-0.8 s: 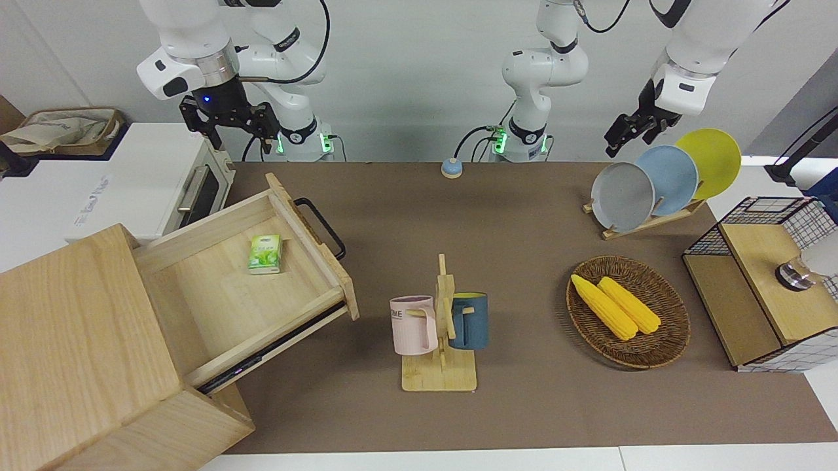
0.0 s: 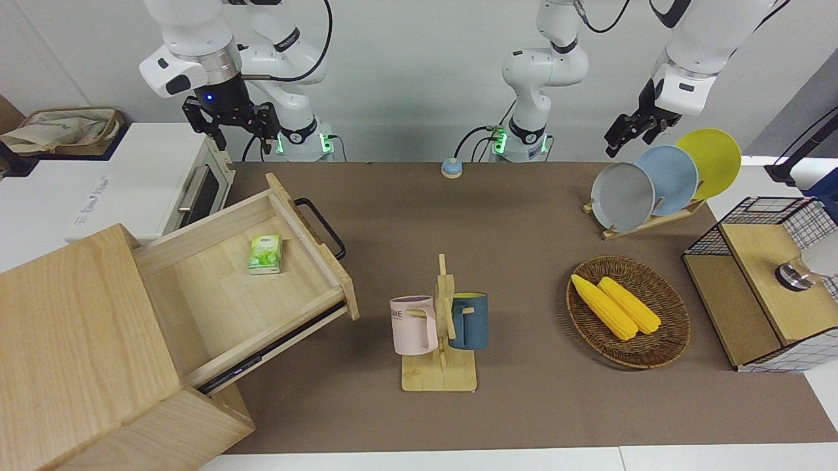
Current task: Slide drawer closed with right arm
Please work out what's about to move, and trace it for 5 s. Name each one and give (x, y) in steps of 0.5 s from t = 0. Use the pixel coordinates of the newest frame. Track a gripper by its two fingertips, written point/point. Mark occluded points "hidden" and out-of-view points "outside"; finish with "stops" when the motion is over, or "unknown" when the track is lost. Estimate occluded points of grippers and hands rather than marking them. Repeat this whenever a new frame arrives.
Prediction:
wooden drawer with black handle: (244, 280) (244, 280) (244, 280) (244, 280) (244, 280) (244, 280) (244, 280) (244, 280) (234, 286) (205, 301) (168, 321)
small green box: (264, 254) (264, 254) (264, 254) (264, 254) (264, 254) (264, 254) (264, 254) (264, 254) (255, 260) (226, 274) (189, 292)
robot's right gripper: (225, 147)/(266, 150) (264, 150)/(268, 150) (293, 146)/(293, 146) (343, 161)/(343, 161) (359, 190)/(360, 190) (367, 218)/(367, 218) (358, 233)/(359, 233) (348, 243)/(348, 243) (340, 252)/(341, 252) (310, 267)/(310, 267) (269, 279)/(269, 279)

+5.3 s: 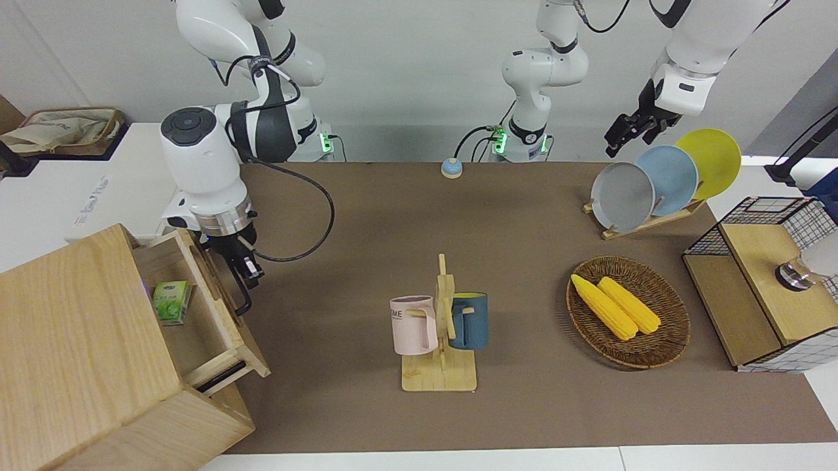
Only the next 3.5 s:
wooden drawer with black handle: (148, 331) (126, 343) (104, 356) stops
robot's right gripper: (252, 285)/(252, 285) (228, 292)/(228, 292) (207, 296)/(207, 296) (206, 296)/(206, 297) (205, 296)/(206, 297) (237, 278)/(245, 283) (248, 237)/(287, 251) (246, 204)/(292, 208)

